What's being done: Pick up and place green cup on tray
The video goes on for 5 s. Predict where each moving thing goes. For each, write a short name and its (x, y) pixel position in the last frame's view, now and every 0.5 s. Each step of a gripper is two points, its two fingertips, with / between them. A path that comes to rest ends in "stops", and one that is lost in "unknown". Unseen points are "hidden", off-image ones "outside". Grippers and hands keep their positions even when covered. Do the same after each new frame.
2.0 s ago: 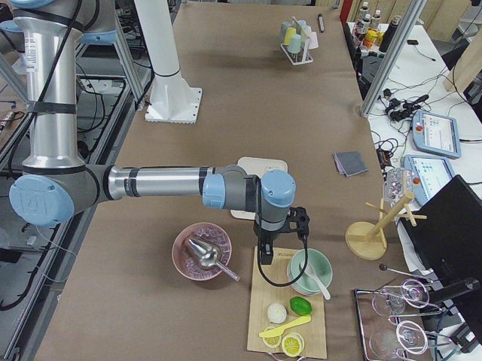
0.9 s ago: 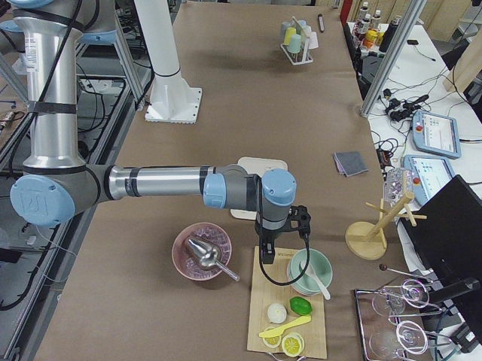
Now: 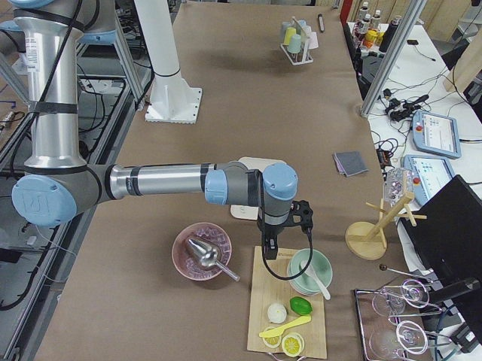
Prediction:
cream rectangular tray: (259, 189) (259, 189) (259, 189) (259, 189) (259, 189) (259, 189) (259, 189) (261, 179) (269, 158) (275, 138) (270, 122)
robot's left gripper: outside outside outside outside outside outside/(295, 1) outside/(296, 6) outside/(294, 11) (305, 1)/(294, 13) (302, 12)/(290, 19) (300, 27)/(289, 28)
robot's right gripper: (266, 228)/(269, 254) (269, 209)/(269, 234) (269, 205)/(268, 226) (267, 209)/(265, 229) (266, 213)/(264, 231) (266, 216)/(265, 231) (264, 220)/(264, 225) (262, 216)/(262, 217) (274, 188)/(274, 189) (286, 157)/(286, 158) (278, 132)/(278, 133)

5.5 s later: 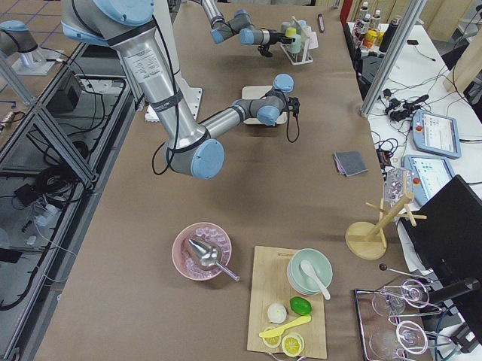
robot's left gripper: (293, 43)/(284, 39) (293, 47)/(285, 40) (294, 49)/(286, 42) (295, 52)/(287, 44) (297, 53)/(290, 45) (298, 54)/(291, 46) (299, 54)/(292, 47) (299, 54)/(292, 47) stops
robot's right gripper: (270, 125)/(270, 126) (268, 125)/(268, 126) (266, 125)/(266, 126) (266, 123)/(265, 128) (273, 123)/(271, 133) (280, 142)/(279, 155) (284, 164)/(285, 177) (275, 200)/(276, 216) (263, 220)/(266, 243) (256, 232)/(260, 257) (254, 236)/(257, 261)

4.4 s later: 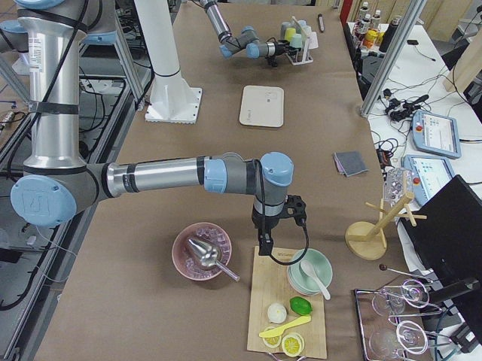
pale green cup: (296, 42) (297, 40) (298, 38) (299, 33) (300, 29) (302, 25) (303, 21) (303, 21) (301, 28) (298, 39) (294, 52)
robot's left gripper: (299, 52)/(294, 47) (300, 51)/(296, 45) (300, 49)/(296, 43) (301, 45)/(297, 40) (300, 39)/(296, 34) (303, 33)/(299, 27) (306, 31)/(302, 27) (306, 31)/(303, 30) (304, 37)/(300, 40) (303, 42)/(299, 49) (302, 51)/(295, 61)
robot's right gripper: (257, 230)/(261, 255) (253, 236)/(257, 261) (254, 233)/(254, 258) (254, 228)/(254, 254) (251, 227)/(251, 253) stops

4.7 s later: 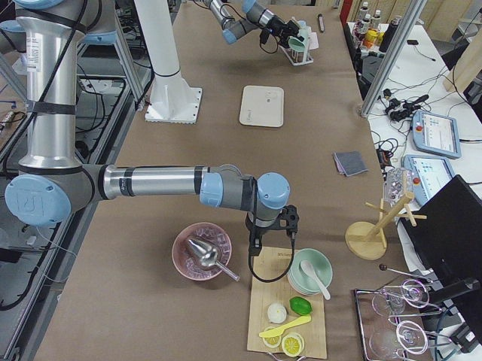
pale green cup: (297, 43) (292, 57) (286, 70) (277, 80) (269, 90) (267, 91) (266, 93) (265, 95) stops
robot's left gripper: (302, 45)/(297, 53) (301, 57)/(293, 67) (293, 74)/(283, 82) (282, 90)/(272, 95) (276, 94)/(265, 98) (272, 97)/(261, 101) (272, 100)/(261, 104) (270, 102)/(259, 105) stops

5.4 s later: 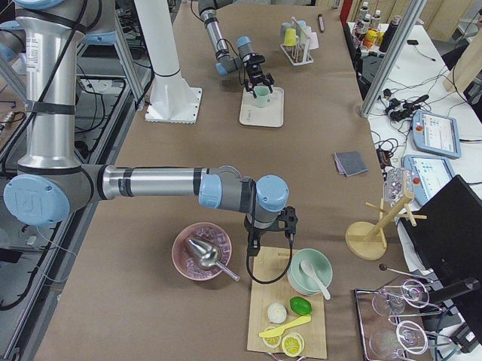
robot's left gripper: (270, 96)/(255, 101) (271, 91)/(255, 96) (285, 81)/(271, 89) (301, 60)/(290, 72) (312, 30)/(303, 45) (312, 12)/(305, 25) (295, 3)/(292, 10) outside/(271, 4) outside/(255, 1) stops

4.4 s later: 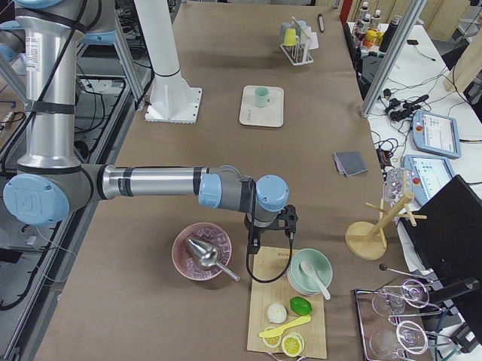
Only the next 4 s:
robot's right gripper: (252, 222)/(250, 248) (252, 221)/(251, 247) (252, 221)/(251, 247) (252, 221)/(251, 247) (254, 221)/(253, 247) (255, 225)/(255, 251) (259, 229)/(261, 254) stops

